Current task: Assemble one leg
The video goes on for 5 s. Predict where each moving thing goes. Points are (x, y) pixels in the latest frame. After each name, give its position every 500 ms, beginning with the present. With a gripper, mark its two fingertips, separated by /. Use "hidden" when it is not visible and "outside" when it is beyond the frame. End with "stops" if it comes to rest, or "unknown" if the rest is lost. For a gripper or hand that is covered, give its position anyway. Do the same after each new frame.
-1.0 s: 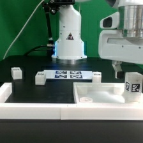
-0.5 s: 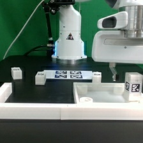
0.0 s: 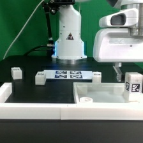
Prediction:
gripper: (123, 81)/outside (130, 81)/(142, 81) (128, 81)/(140, 82) (127, 80)/(135, 83) (127, 80)/(131, 83) (122, 79)/(138, 85) (122, 80)/outside (121, 81)/outside (128, 82)/(142, 82) (128, 81)/(141, 83) (128, 81)/(136, 84)

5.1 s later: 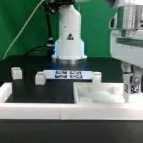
gripper: (128, 81)/(135, 84) (133, 81)/(134, 84) (132, 80)/(136, 85) (127, 79)/outside (125, 81)/outside (122, 82)/outside (129, 82)/(142, 83) (129, 82)/(141, 84) (129, 82)/(139, 84) (132, 82)/(137, 84) (133, 82)/(133, 84)

